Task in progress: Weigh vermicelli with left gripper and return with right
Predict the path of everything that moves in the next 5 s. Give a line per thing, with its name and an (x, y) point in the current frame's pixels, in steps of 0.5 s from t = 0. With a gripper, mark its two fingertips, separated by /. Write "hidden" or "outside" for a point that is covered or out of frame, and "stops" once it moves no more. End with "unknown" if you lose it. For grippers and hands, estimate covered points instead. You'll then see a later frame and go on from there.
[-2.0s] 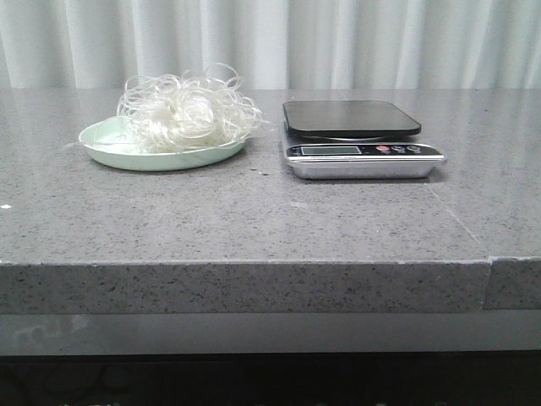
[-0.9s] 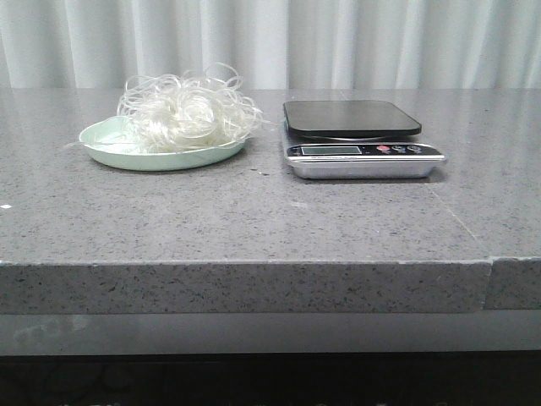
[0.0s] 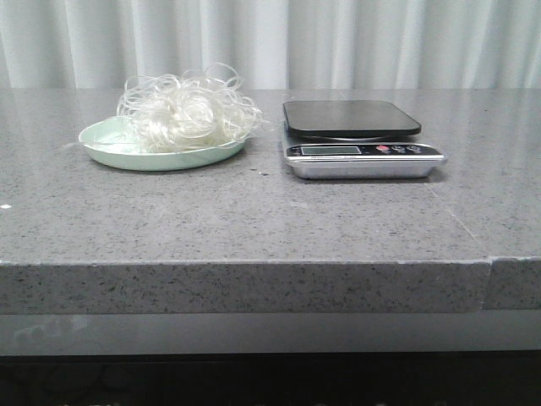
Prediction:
white vermicelli bundle: (189, 114) (189, 114) (189, 114) (189, 114) (189, 114) (190, 115) (192, 115) (220, 99) (271, 73) (321, 47) (347, 59)
left gripper: outside outside outside outside (52, 50)/(119, 60) (93, 87)/(151, 94) (134, 118)/(165, 120) outside outside outside (336, 30)/(355, 36)

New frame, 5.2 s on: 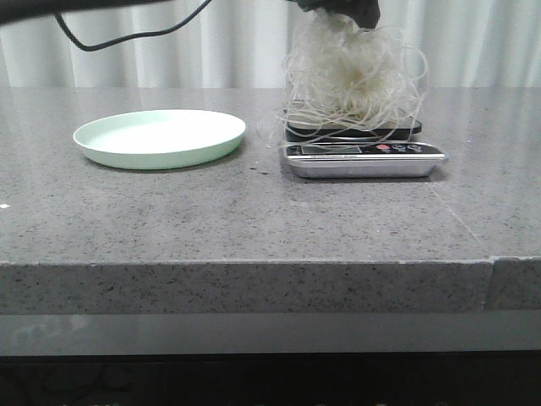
white vermicelli bundle: (351, 77) (325, 87) (315, 90) (315, 90) (315, 90) (315, 90) (315, 90) (316, 92) stops
right gripper: outside outside outside outside outside outside outside outside (296, 84)/(353, 77) (305, 85)/(349, 79) (316, 84)/(344, 79)

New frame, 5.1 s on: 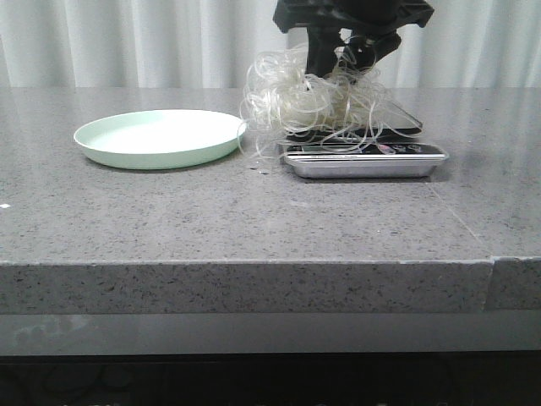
white vermicelli bundle: (317, 96) (313, 49) (235, 12) (165, 55) (176, 115) stops
right gripper: (317, 84)/(343, 79) (316, 69)/(342, 63) outside outside (142, 53)/(185, 48) outside outside outside outside outside outside

